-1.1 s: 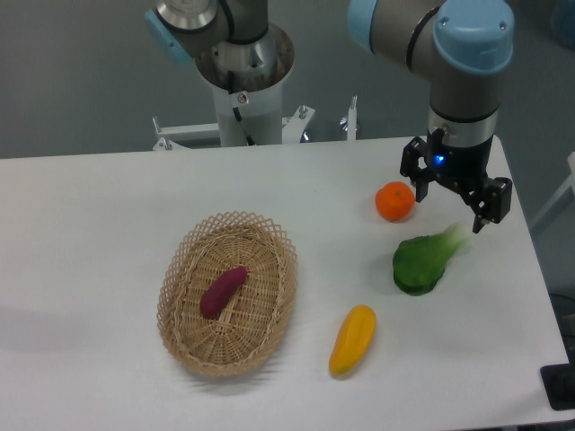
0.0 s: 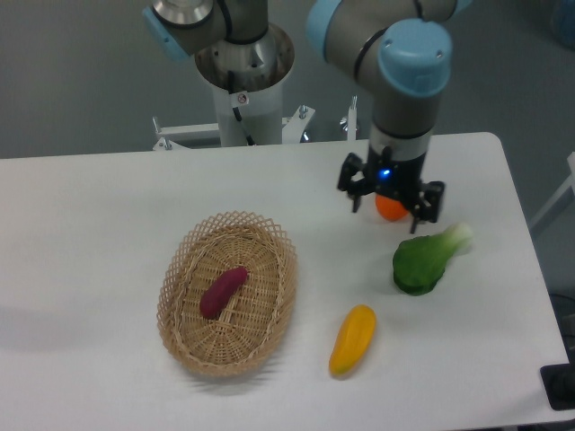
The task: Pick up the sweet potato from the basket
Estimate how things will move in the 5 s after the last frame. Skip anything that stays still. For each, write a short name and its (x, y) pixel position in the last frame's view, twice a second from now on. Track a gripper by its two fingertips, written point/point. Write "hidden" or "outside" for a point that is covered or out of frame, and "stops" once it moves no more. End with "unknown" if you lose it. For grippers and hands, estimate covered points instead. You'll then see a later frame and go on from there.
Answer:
purple sweet potato: (223, 292) (223, 292) (223, 292) (223, 292) (223, 292) (223, 292) (224, 292) (241, 295) (308, 295) (394, 273) (450, 251)
gripper: (413, 227)/(359, 210) (341, 249)/(293, 231) (274, 274)/(229, 256) (248, 292)/(204, 274) (243, 295)/(202, 277) (239, 298)/(206, 283) (231, 295)/(220, 290) (234, 296)/(224, 291) (310, 304)/(299, 299) (422, 268)/(409, 263) (473, 248)/(459, 242)

